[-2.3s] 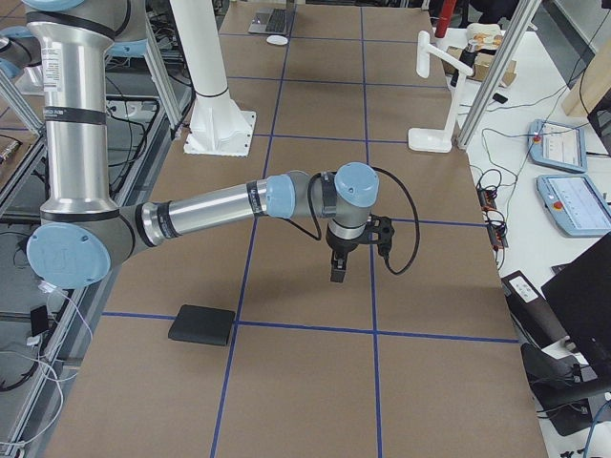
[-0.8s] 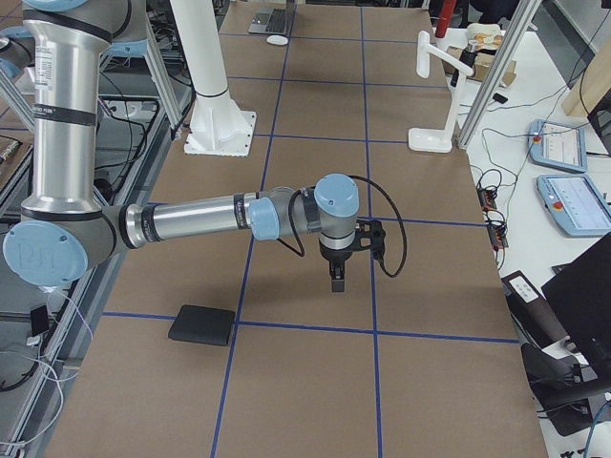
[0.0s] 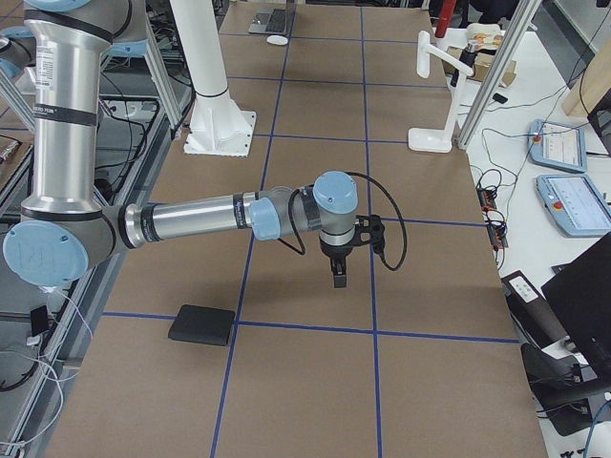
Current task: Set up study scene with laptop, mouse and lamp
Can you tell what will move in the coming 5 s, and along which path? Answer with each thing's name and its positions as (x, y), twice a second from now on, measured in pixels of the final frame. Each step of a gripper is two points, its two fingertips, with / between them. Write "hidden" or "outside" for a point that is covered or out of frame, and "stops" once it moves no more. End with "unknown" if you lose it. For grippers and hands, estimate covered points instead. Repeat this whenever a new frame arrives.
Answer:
grey laptop: (275, 19) (275, 19) (275, 19) (275, 19) (275, 19) (277, 19) (279, 18) (281, 17) (301, 13) (322, 8) (344, 6)
robot's right gripper: (337, 252)/(340, 283) (337, 249)/(342, 279) (337, 243)/(344, 273) (337, 240)/(344, 269) stops

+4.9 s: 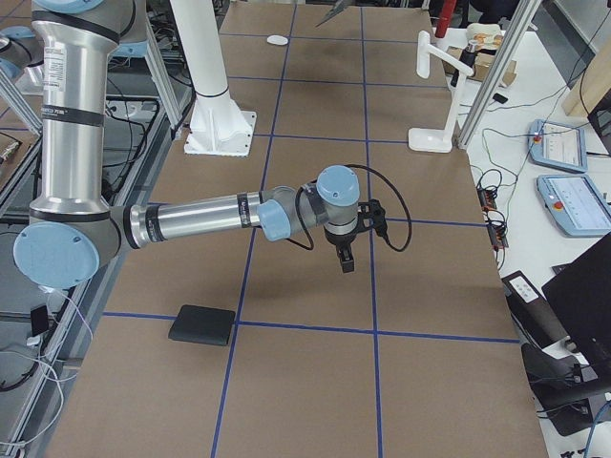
grey laptop: (339, 4) (365, 14) (361, 38) (354, 62) (346, 87) (348, 100) (350, 113) (353, 126) (357, 130) (361, 133) (364, 134)
robot's left gripper: outside outside outside (369, 2)/(371, 2) (356, 25)/(357, 25) (356, 50)/(357, 49) (363, 65)/(364, 65) (372, 78)/(373, 78) (380, 90)/(381, 90) (384, 96)/(385, 96) (385, 98)/(386, 98)
robot's right gripper: (338, 238)/(346, 267) (338, 240)/(346, 269) (339, 239)/(347, 268) (339, 241)/(347, 271) (341, 245)/(348, 274) (342, 246)/(349, 275) (344, 248)/(351, 277) (345, 249)/(352, 278) stops

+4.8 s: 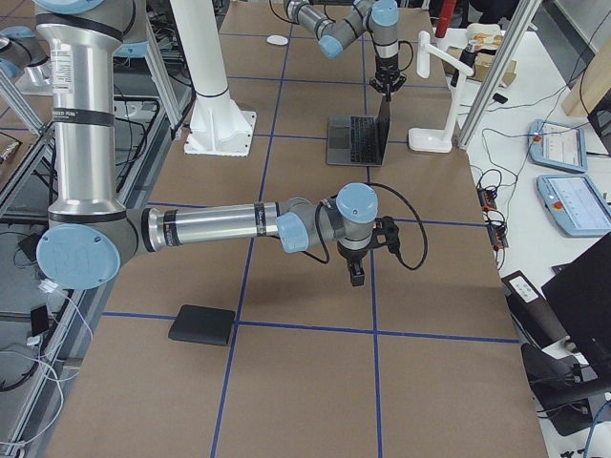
robot's left gripper: (385, 98)/(386, 97) (384, 98)/(388, 98) (377, 94)/(395, 92) (354, 68)/(374, 66) (334, 49)/(352, 51) (332, 45)/(343, 51) (336, 43)/(346, 49) (338, 40)/(348, 46) stops
robot's right gripper: (348, 251)/(355, 280) (348, 251)/(355, 281) (348, 251)/(355, 281) (349, 249)/(356, 279) (331, 256)/(337, 286) (287, 273)/(295, 303) (255, 287)/(265, 313) (238, 292)/(249, 317) (229, 302)/(240, 326) (224, 302)/(235, 327) (234, 299)/(246, 322)

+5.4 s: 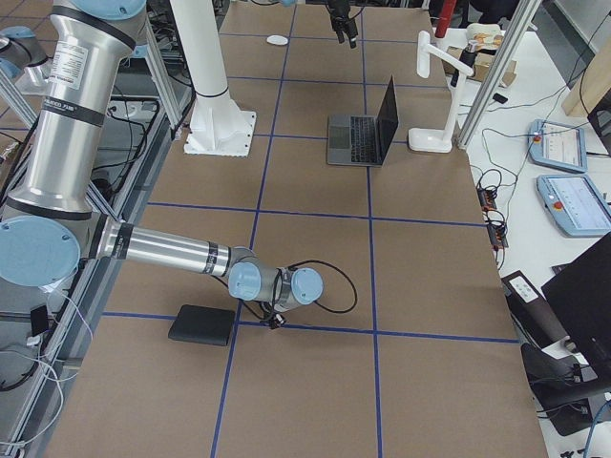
robot's right gripper: (246, 298)/(261, 320) (260, 295)/(276, 319) (247, 292)/(262, 319) (239, 297)/(251, 324) (233, 303)/(244, 330) (229, 306)/(241, 332) (223, 306)/(234, 331) (217, 308)/(228, 333) (218, 306)/(229, 331) (218, 304)/(227, 327) (212, 309)/(218, 325)

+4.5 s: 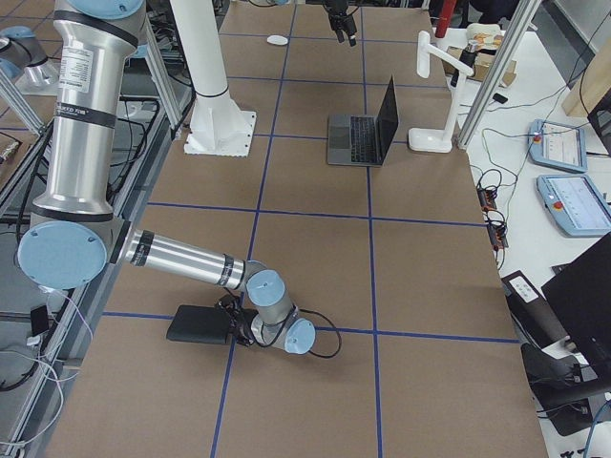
black mouse pad: (200, 324) (198, 324) (197, 324) (198, 323) (199, 322) (204, 317) (254, 283) (297, 251) (320, 232) (332, 219) (336, 211)
robot's right gripper: (218, 304)/(227, 327) (212, 309)/(218, 325) (210, 312)/(215, 322) (215, 304)/(219, 315) (216, 309)/(216, 309) (221, 295)/(221, 295) (248, 258)/(248, 259) (297, 231)/(297, 231) (323, 212)/(323, 212) (332, 191)/(332, 191) (336, 176)/(336, 176)

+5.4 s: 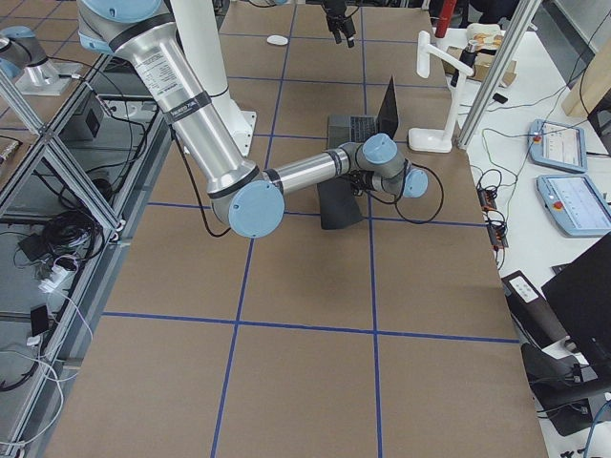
robot's left gripper: (336, 41)/(348, 45) (337, 40)/(348, 44) (337, 40)/(348, 44) (337, 40)/(349, 44) (337, 40)/(349, 44) (337, 39)/(347, 44) (335, 34)/(340, 43) (324, 26)/(322, 38) (313, 25)/(308, 36) (301, 22)/(295, 31) (289, 17)/(285, 26)
robot's right gripper: (344, 174)/(344, 175) (352, 175)/(352, 175) (358, 166)/(358, 169) (366, 151)/(363, 169) (381, 150)/(377, 171) (378, 179)/(374, 202) (373, 207)/(373, 232) (374, 239)/(378, 268) (370, 255)/(377, 284) (365, 249)/(371, 279) (362, 242)/(368, 271)

